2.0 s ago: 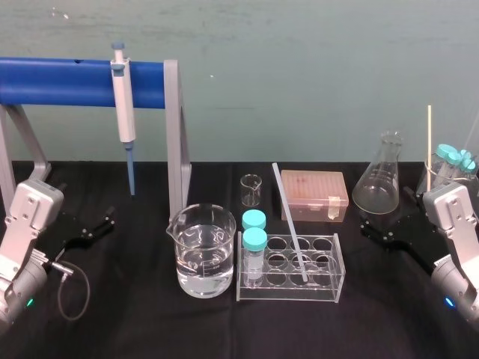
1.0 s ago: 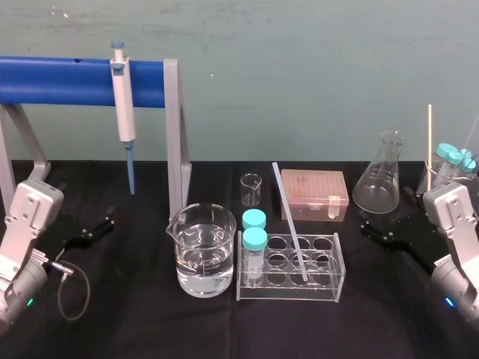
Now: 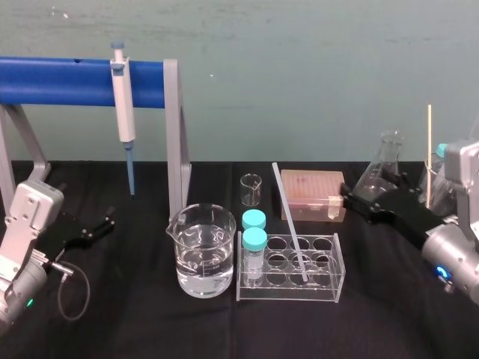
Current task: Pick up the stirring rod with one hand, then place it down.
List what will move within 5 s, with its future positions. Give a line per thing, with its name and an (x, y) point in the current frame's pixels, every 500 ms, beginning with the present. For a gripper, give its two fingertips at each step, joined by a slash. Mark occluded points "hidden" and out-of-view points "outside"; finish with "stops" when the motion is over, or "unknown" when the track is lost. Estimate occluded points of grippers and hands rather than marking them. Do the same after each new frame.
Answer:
white stirring rod: (290, 222) (290, 222) (290, 222) (290, 222) (290, 222) (291, 221) (296, 212) (300, 202) (305, 192) (340, 132) (348, 126)
robot's right gripper: (338, 186)/(377, 171) (280, 187)/(313, 171) (262, 194)/(294, 177) (258, 195)/(291, 178) (262, 193)/(287, 180) (271, 189)/(281, 184) (276, 188)/(279, 186) (279, 174)/(282, 173) (292, 161)/(295, 158) (331, 95)/(335, 93) (341, 89)/(345, 87)

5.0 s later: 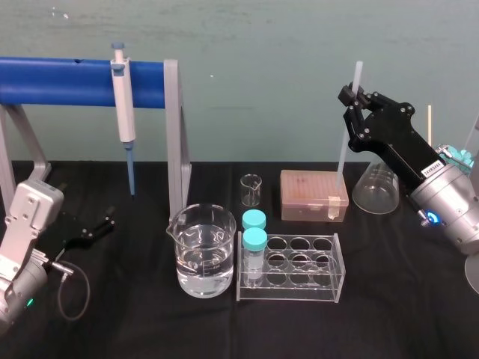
white stirring rod: (348, 126) (347, 129) (345, 132) (344, 134) (344, 135) (342, 137) (339, 140) (333, 146) (323, 156) (315, 177) (307, 188)
robot's right gripper: (341, 89)/(345, 87) (339, 92)/(343, 90) (336, 97)/(340, 95) (335, 98)/(339, 96) (334, 99)/(338, 97) (334, 100)/(338, 98) (330, 105)/(334, 103) (325, 111)/(328, 109) (313, 121)/(317, 118) (306, 145)/(309, 142) (297, 155)/(299, 153)

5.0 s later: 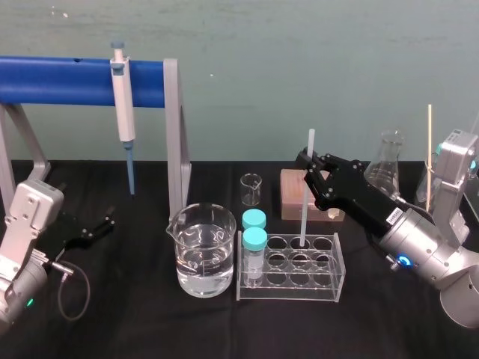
white stirring rod: (307, 188) (301, 194) (300, 205) (299, 214) (298, 219) (296, 222) (291, 222) stops
robot's right gripper: (297, 155)/(299, 153) (290, 163)/(292, 160) (287, 176)/(290, 174) (286, 185)/(289, 183) (284, 192)/(287, 190) (282, 193)/(288, 188) (272, 197)/(293, 181) (268, 201)/(299, 177) (360, 179)/(402, 173) (366, 188)/(408, 183) (365, 187)/(408, 182)

